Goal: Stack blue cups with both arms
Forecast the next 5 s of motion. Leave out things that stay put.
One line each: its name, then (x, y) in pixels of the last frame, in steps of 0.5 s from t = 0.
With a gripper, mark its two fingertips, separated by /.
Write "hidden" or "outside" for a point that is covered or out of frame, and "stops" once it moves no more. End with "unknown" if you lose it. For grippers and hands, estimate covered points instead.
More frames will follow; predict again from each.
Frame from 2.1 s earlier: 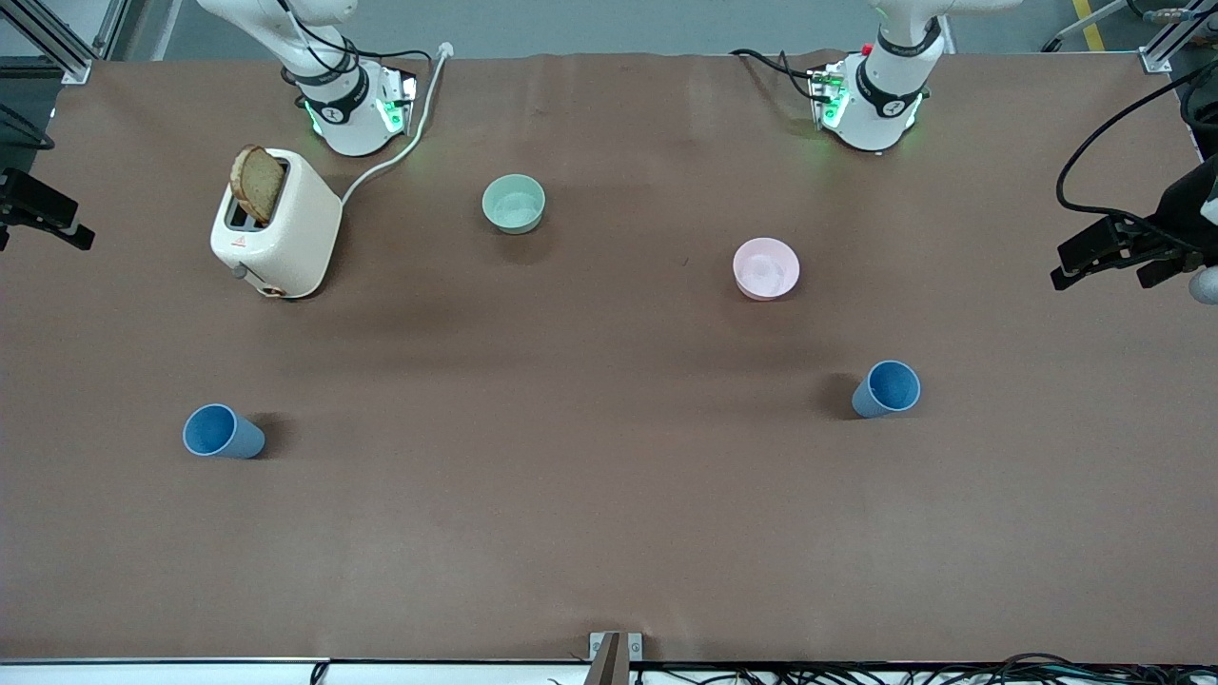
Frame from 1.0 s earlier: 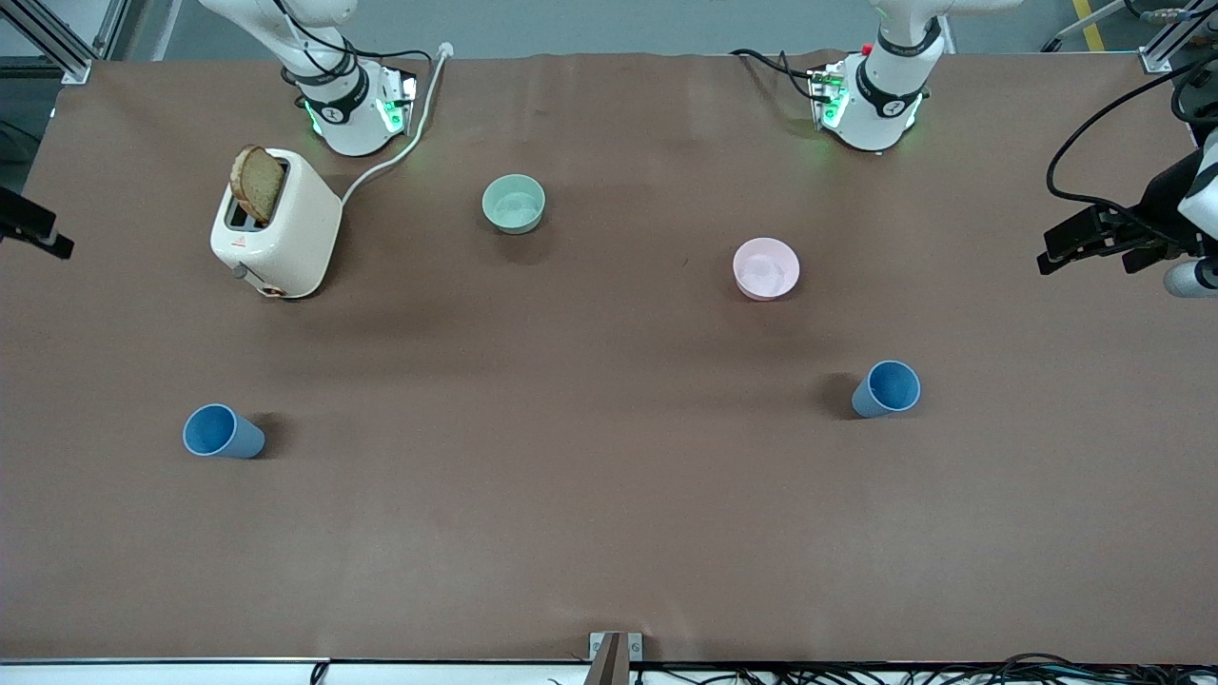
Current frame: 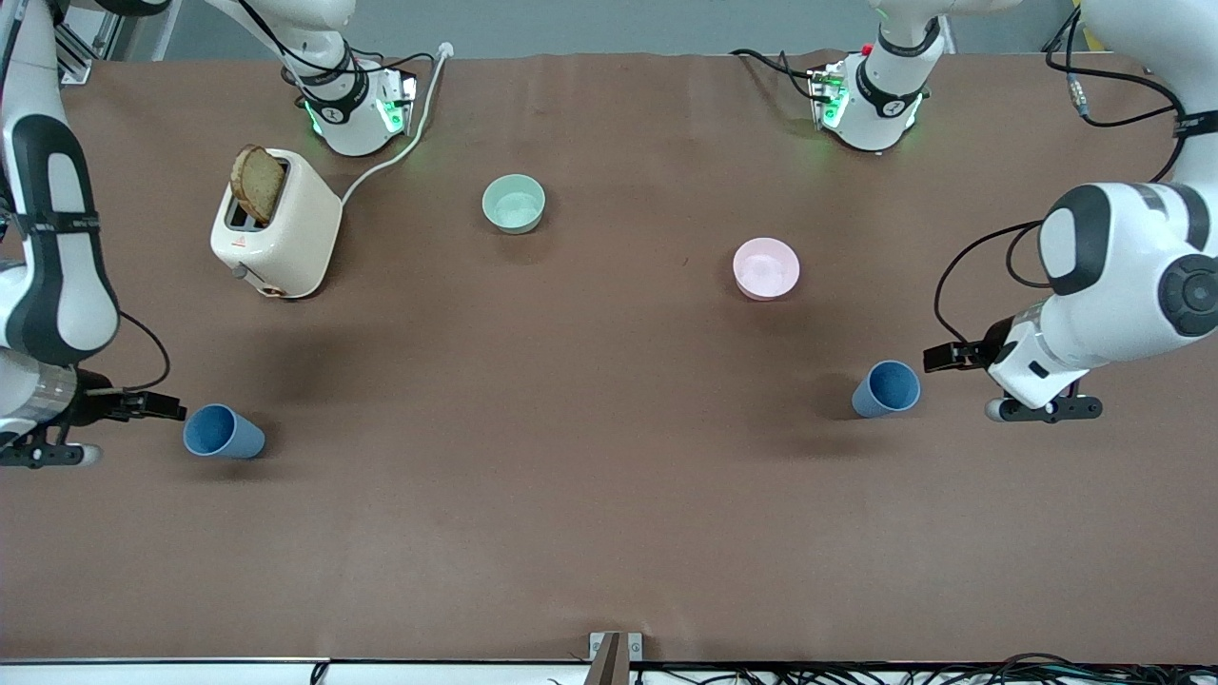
blue cup: (223, 432) (225, 428) (228, 424) (188, 367) (147, 307) (105, 248) (152, 247) (152, 244) (137, 244) (127, 239) (161, 253)
blue cup: (885, 388) (885, 388) (885, 388) (831, 376) (774, 363) (718, 350) hidden (577, 322) stops
robot's left gripper: (929, 367)/(986, 365) (904, 383)/(957, 380) (896, 383)/(944, 383) (905, 384)/(924, 384) (917, 395)/(920, 396) (741, 359)/(743, 361) (638, 344)/(641, 346) (594, 324)/(595, 326) (592, 327)/(599, 335) (605, 301)/(642, 337) (775, 360)/(840, 388)
robot's right gripper: (127, 415)/(179, 414) (167, 421)/(206, 421) (201, 422)/(205, 422) (171, 412)/(174, 412) (85, 333)/(89, 333) (65, 245)/(69, 245) (118, 241)/(122, 241) (118, 238)/(122, 238) (102, 237)/(106, 238) (91, 233)/(95, 234) (103, 233)/(107, 233)

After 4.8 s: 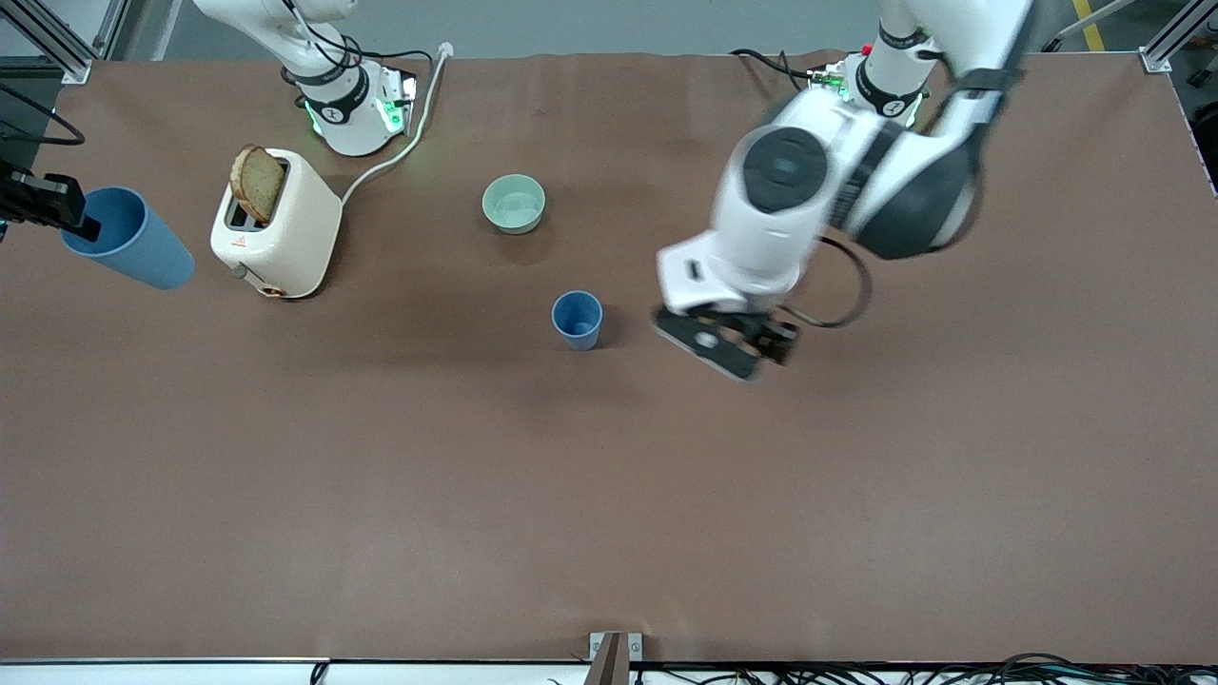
blue cup: (128, 238) (213, 276) (355, 307) (427, 300) (497, 291) (558, 285) (564, 293) (569, 302) (574, 311) stops
robot's left gripper: (697, 322)/(755, 357) (879, 398)/(949, 411) (1015, 400)/(1090, 395) (1105, 344)/(1180, 333) (1084, 300)/(1162, 292) (1071, 298)/(1146, 289) (1065, 289)/(1142, 286) (1071, 286)/(1150, 284) (1075, 287)/(1154, 285) (1060, 288)/(1143, 283) (1063, 288)/(1146, 282)
robot's right gripper: (92, 233)/(97, 233) (166, 266)/(170, 266) (326, 305)/(330, 305) (470, 283)/(474, 284) (517, 278)/(520, 278) (535, 276)/(538, 277) (535, 288)/(538, 289) (545, 289)/(549, 290) (527, 286)/(559, 294) (305, 329)/(370, 334) (52, 284)/(125, 279)

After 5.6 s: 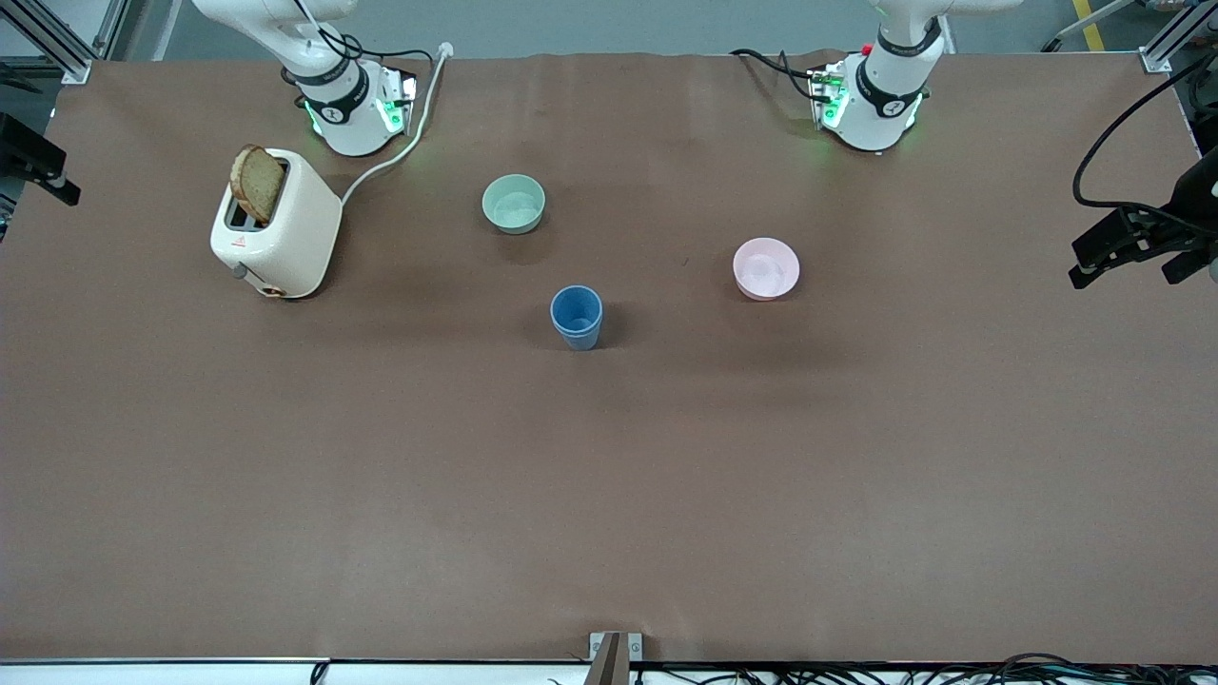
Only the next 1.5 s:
robot's left gripper: (1077, 282)/(1164, 276) (1061, 266)/(1139, 261) stops
robot's right gripper: outside/(76, 201) (40, 246)/(123, 240) (43, 240)/(126, 235) (48, 232)/(128, 236)

